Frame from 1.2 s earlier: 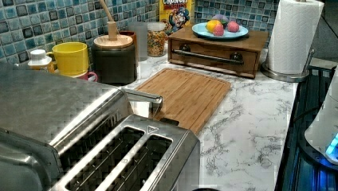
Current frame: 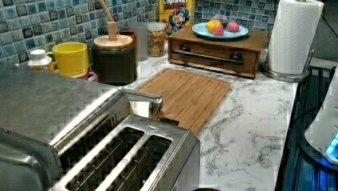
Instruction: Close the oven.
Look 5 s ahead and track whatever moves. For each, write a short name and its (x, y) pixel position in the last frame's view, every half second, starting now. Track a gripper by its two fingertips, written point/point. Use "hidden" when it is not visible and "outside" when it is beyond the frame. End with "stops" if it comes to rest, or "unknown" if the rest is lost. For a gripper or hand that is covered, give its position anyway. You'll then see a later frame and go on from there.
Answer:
glass oven door with metal handle: (107, 108) (107, 108) (107, 108) (107, 108) (107, 108) (107, 108) (107, 108) (107, 108) (106, 106) (104, 100) (101, 95)
black robot gripper: outside (149, 27)/(146, 24) (146, 50)/(144, 45) (139, 64)/(140, 59) (134, 77)/(136, 72) (133, 91)/(137, 86) (134, 95)/(137, 91) (133, 99)/(137, 95) (128, 95)/(132, 91) (122, 84)/(125, 81) (115, 73)/(119, 70)

